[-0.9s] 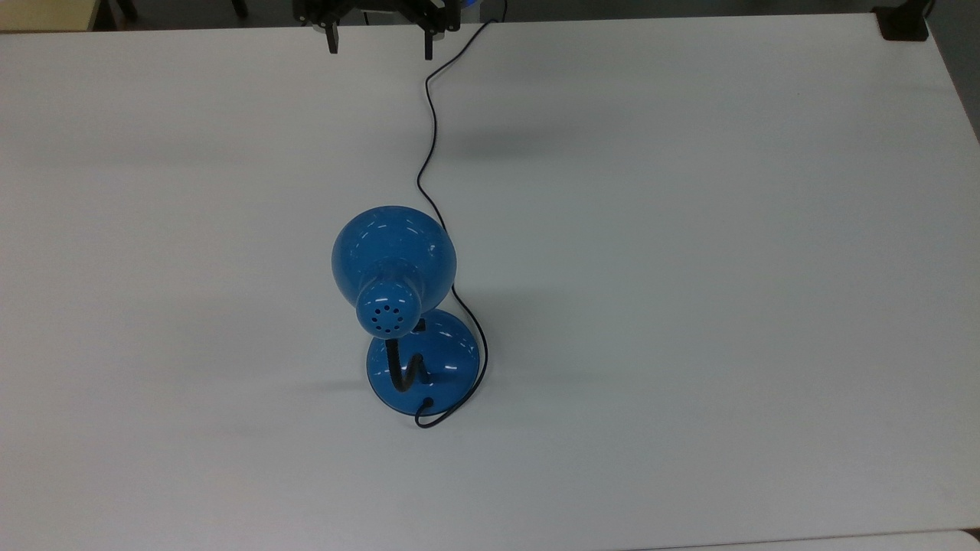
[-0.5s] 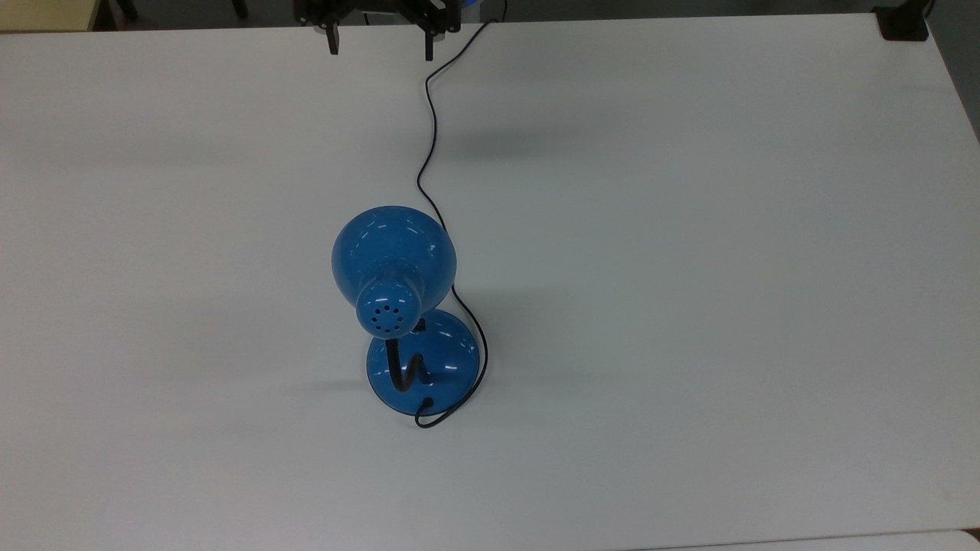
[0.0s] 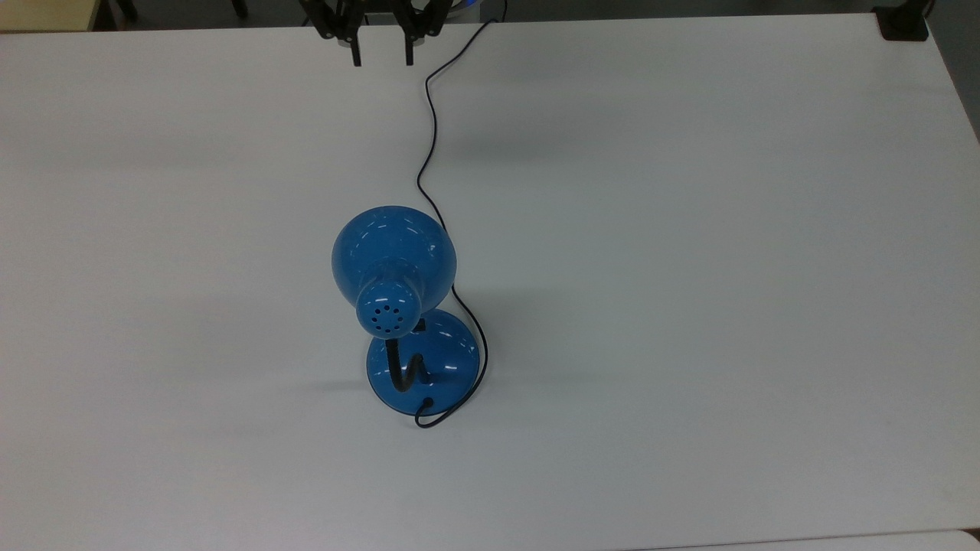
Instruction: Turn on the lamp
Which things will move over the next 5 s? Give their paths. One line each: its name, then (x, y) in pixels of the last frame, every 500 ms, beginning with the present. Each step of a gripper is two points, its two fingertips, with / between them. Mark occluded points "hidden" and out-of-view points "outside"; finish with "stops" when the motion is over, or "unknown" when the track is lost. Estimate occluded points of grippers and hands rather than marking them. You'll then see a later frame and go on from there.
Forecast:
black robot gripper: (357, 64)/(409, 63) (383, 77)/(391, 77) (397, 169)/(405, 169) (405, 249)/(412, 249) (410, 291)/(416, 291) (412, 309)/(418, 309) (413, 318)/(419, 318) (413, 322)/(420, 322) stops

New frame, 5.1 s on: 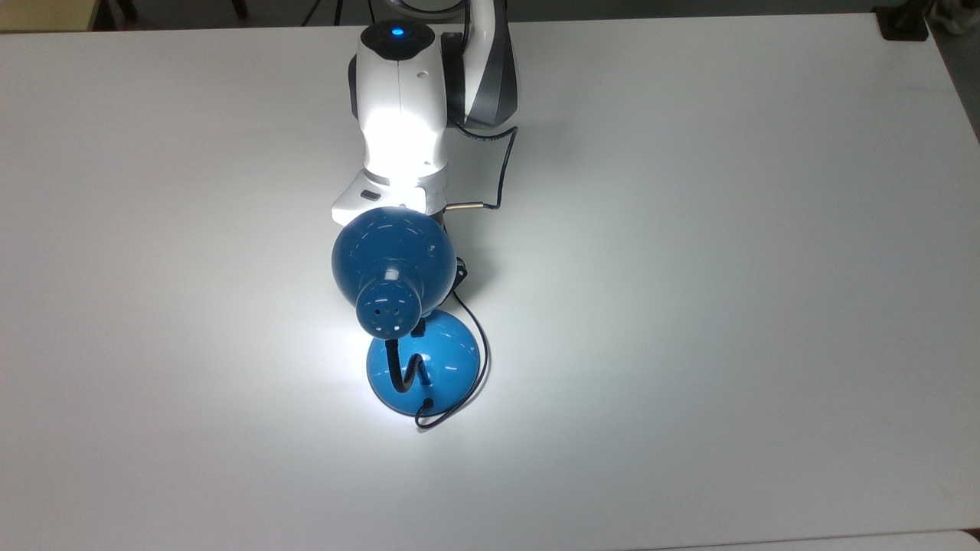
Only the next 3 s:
black robot gripper: (415, 326)/(421, 326) (414, 327)/(420, 327) (413, 279)/(420, 279) (411, 187)/(419, 187) (404, 112)/(414, 111) (378, 80)/(423, 78) (354, 75)/(441, 72)

